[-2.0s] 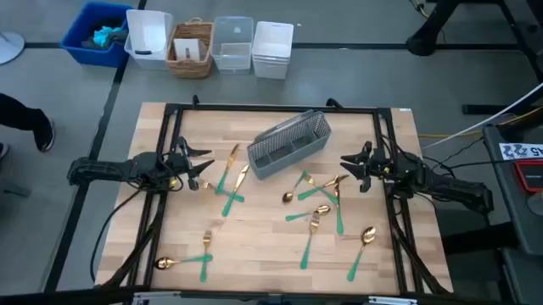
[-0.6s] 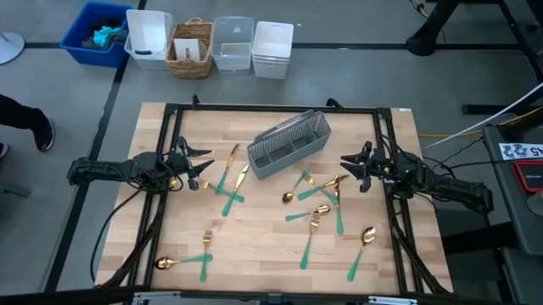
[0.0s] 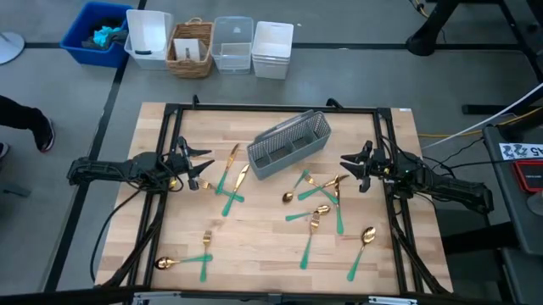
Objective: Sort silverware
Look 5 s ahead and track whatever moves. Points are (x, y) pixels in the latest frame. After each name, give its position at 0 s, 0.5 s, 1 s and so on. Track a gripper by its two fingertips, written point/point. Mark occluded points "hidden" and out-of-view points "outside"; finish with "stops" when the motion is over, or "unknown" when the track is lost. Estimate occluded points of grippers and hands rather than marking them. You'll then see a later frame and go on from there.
gray cutlery basket: (289, 145) (289, 145) (289, 145) (289, 145) (289, 145) (289, 145) (291, 146) (300, 151) stops
gold knife with green handle: (236, 191) (236, 191) (236, 191) (236, 191) (236, 191) (236, 191) (236, 190) (237, 188) (238, 187) (243, 178) (258, 160)
robot's left gripper: (212, 152)/(215, 161) (212, 152)/(215, 160) (202, 141)/(205, 149) (215, 148)/(216, 156) (235, 171)/(238, 178) (235, 185)/(238, 191) (233, 188)/(237, 194) (234, 190)/(234, 191) (235, 189)/(236, 190) (235, 184)/(236, 184) (254, 164)/(254, 164)
robot's right gripper: (340, 164)/(340, 158) (340, 162)/(341, 156) (342, 157)/(344, 152) (344, 153)/(346, 148) stops

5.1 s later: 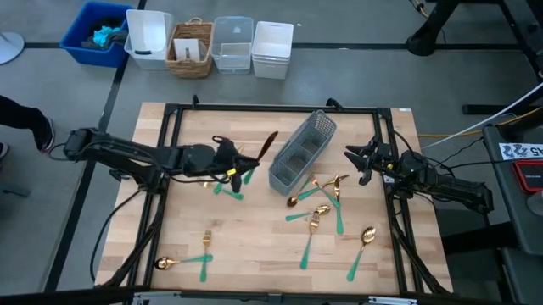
gold knife with green handle: (260, 157) (270, 163) (280, 169) (284, 173) (284, 175) (285, 175) (286, 174) (287, 173) (290, 170) stops
robot's left gripper: (260, 160)/(260, 161) (284, 158)/(285, 159) (289, 166)/(289, 168) (288, 171)/(289, 173) (287, 173)/(288, 175) (287, 173)/(288, 176) (287, 172)/(288, 178) (286, 166)/(287, 173) (285, 155)/(287, 162) (278, 156)/(280, 164) (255, 155)/(258, 161)
robot's right gripper: (344, 153)/(346, 147) (342, 155)/(344, 150) (342, 156)/(344, 150) (344, 153)/(346, 147) (339, 155)/(341, 149) (335, 157)/(337, 152) (335, 158)/(336, 152) (335, 158)/(336, 152) (334, 164)/(335, 159) (334, 170)/(335, 166) (324, 184)/(325, 181)

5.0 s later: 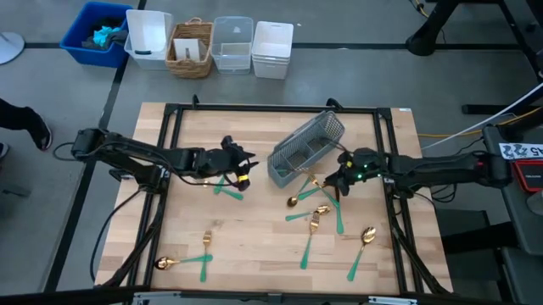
gold fork with green handle: (324, 191) (324, 191) (324, 191) (324, 189) (326, 188) (330, 182) (331, 159) (322, 148) (309, 145) (307, 151) (305, 153)
robot's left gripper: (255, 155)/(258, 161) (252, 154)/(255, 160) (251, 155)/(253, 161) (251, 155)/(253, 161) (251, 155)/(253, 161) (251, 155)/(253, 161) (251, 155)/(253, 161) (251, 155)/(254, 161) (251, 155)/(254, 161) (250, 155)/(253, 161) (229, 169)/(234, 173)
robot's right gripper: (324, 184)/(325, 181) (321, 191)/(324, 187) (321, 192)/(324, 188) (323, 190)/(323, 189) (322, 190)/(322, 189) (326, 182)/(326, 182) (330, 148)/(330, 148) (321, 132)/(322, 131) (313, 127)/(314, 127) (315, 136)/(316, 135) (315, 138)/(317, 135)

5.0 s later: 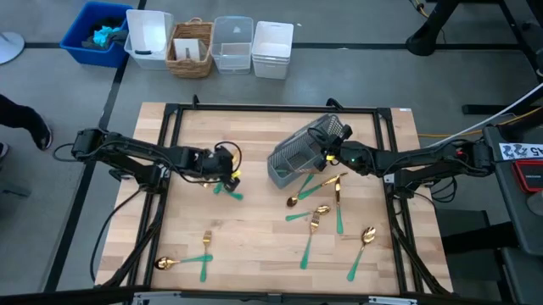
gold fork with green handle: (221, 189) (221, 189) (221, 189) (221, 189) (219, 190) (215, 192) (216, 192) (228, 189) (247, 183) (264, 170) (275, 144)
robot's left gripper: (229, 169)/(234, 173) (213, 189)/(219, 190) (211, 188)/(217, 186) (211, 190)/(216, 187) (209, 187)/(215, 184) (210, 185)/(212, 184) (214, 183)/(214, 183) (229, 181)/(229, 181) (253, 173)/(253, 173) (269, 164)/(269, 164) (269, 126)/(269, 126)
robot's right gripper: (315, 138)/(317, 135) (314, 138)/(317, 135) (314, 138)/(317, 135) (314, 138)/(317, 135) (314, 138)/(317, 135) (314, 138)/(317, 135) (314, 138)/(317, 134) (316, 136)/(319, 133) (320, 133)/(323, 130) (334, 126)/(337, 123) (337, 124)/(340, 121)

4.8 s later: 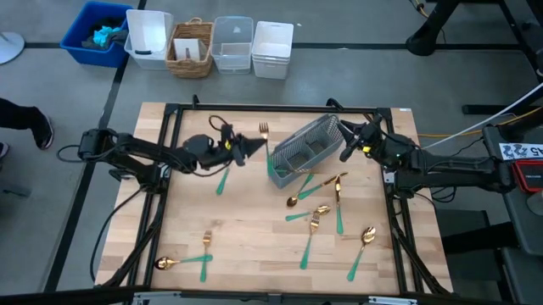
gold fork with green handle: (267, 149) (289, 134) (308, 131) (314, 139) (314, 143) stops
robot's left gripper: (267, 139)/(267, 139) (286, 115)/(286, 115) (315, 121)/(315, 121) (321, 130)/(321, 130) (321, 136)/(321, 136) (321, 139)/(322, 141) (321, 136)/(322, 141) (305, 137)/(306, 142) (241, 157)/(245, 160) (224, 169)/(227, 172) (224, 171)/(228, 174)
robot's right gripper: (338, 124)/(341, 121) (337, 124)/(340, 121) (337, 124)/(340, 121) (336, 125)/(339, 122) (328, 130)/(332, 126) (325, 132)/(328, 129) (325, 132)/(328, 129) (325, 132)/(328, 129) (325, 132)/(328, 129) (329, 139)/(331, 136) (337, 160)/(336, 155)

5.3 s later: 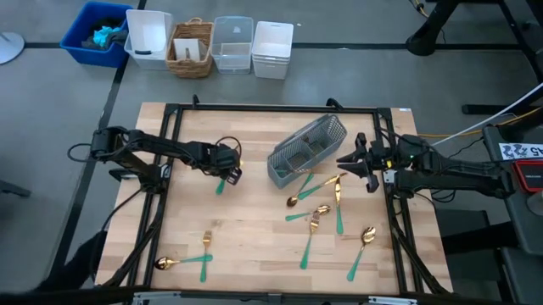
gold knife with green handle: (227, 171) (227, 171) (229, 172) (230, 173) (231, 174) (231, 174) (231, 174) (229, 177) (227, 180) (227, 182) (230, 183)
robot's left gripper: (223, 169)/(227, 171) (225, 170)/(229, 172) (225, 171)/(226, 172) (227, 171)/(228, 172) (230, 170)/(230, 170) (229, 169)/(234, 172) (228, 172)/(232, 175) (223, 177)/(225, 179) (220, 183)/(221, 184) (226, 182)/(226, 182) (227, 181)/(229, 182)

